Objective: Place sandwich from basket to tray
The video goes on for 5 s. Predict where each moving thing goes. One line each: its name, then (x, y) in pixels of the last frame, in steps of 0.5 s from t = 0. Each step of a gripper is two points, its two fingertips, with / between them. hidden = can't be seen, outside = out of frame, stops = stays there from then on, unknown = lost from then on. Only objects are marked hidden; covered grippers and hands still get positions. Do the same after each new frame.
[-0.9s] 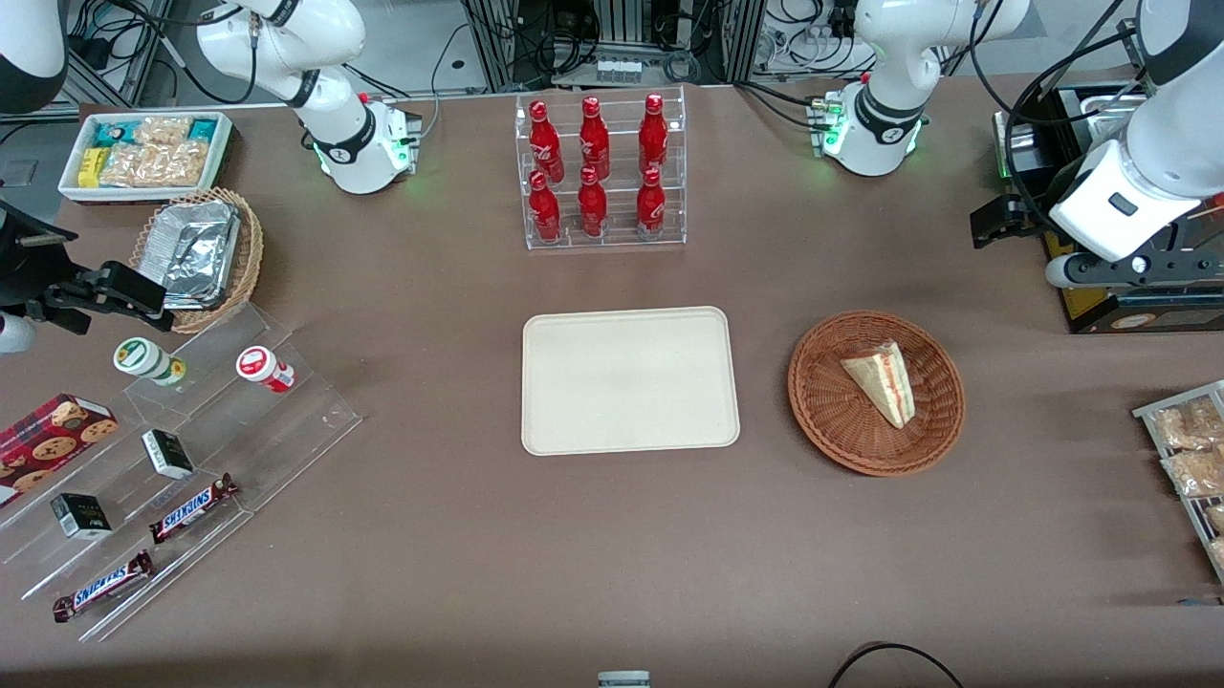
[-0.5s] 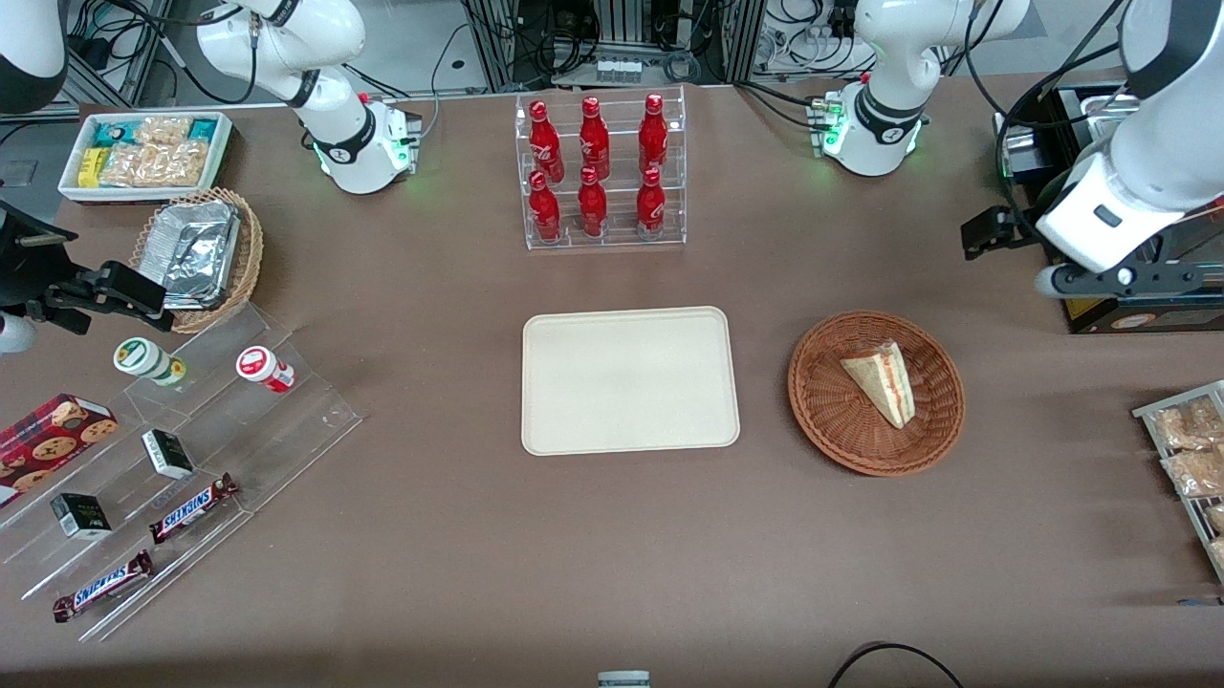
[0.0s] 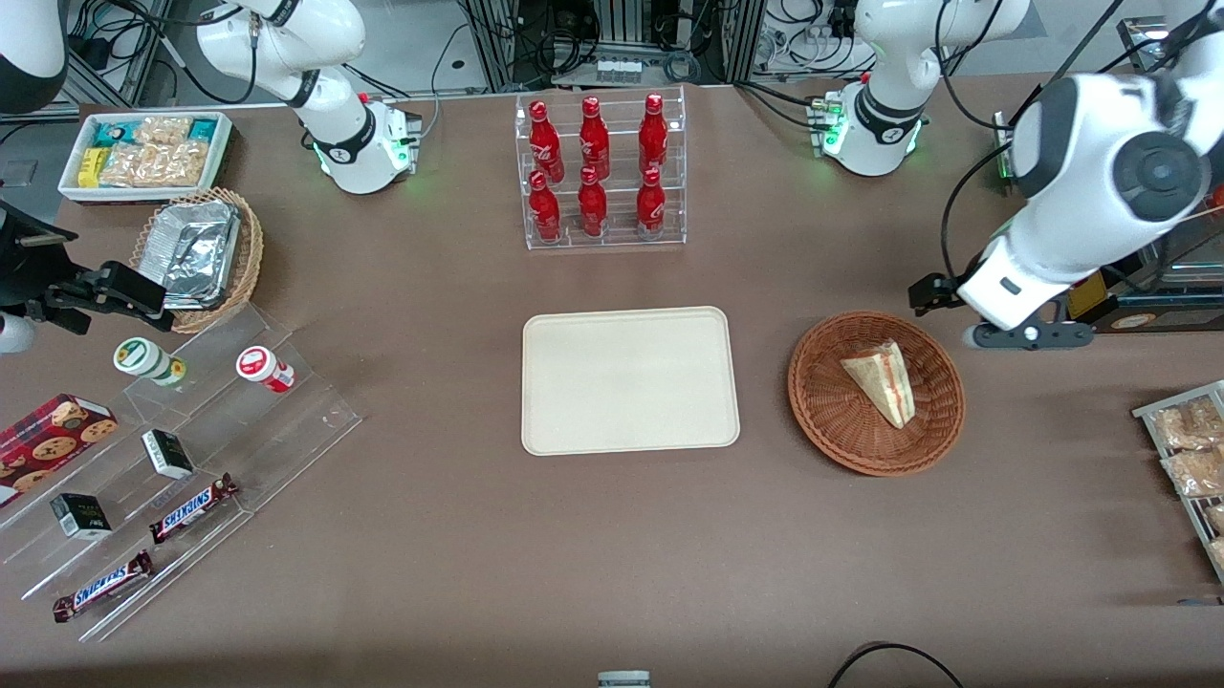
triangular sandwich: (882, 380) (882, 380) (882, 380) (882, 380) (883, 383) (875, 386) (832, 385) (790, 384) (687, 390) (633, 384) (632, 385)
gripper: (919, 311)/(983, 310) (892, 328)/(951, 328) (880, 354)/(926, 332) (869, 364)/(902, 331) (863, 370)/(895, 337) (869, 371)/(885, 356) (871, 349)/(879, 342) (785, 343)/(793, 341) (682, 356)/(689, 354) (627, 351)/(634, 350) (623, 361)/(634, 358)

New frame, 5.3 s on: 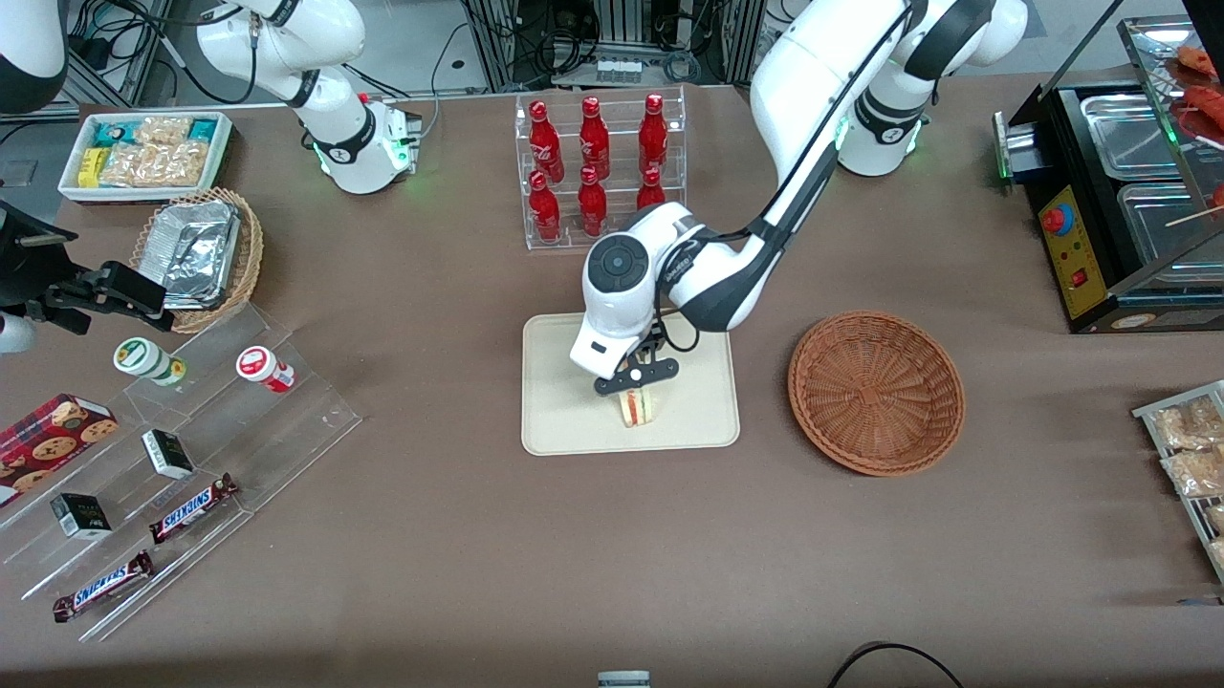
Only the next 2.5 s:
gripper: (607, 366)/(639, 357) (632, 337)/(689, 323) (718, 344)/(778, 324) (792, 342)/(855, 325) (861, 318)/(930, 306) (923, 277)/(997, 271)

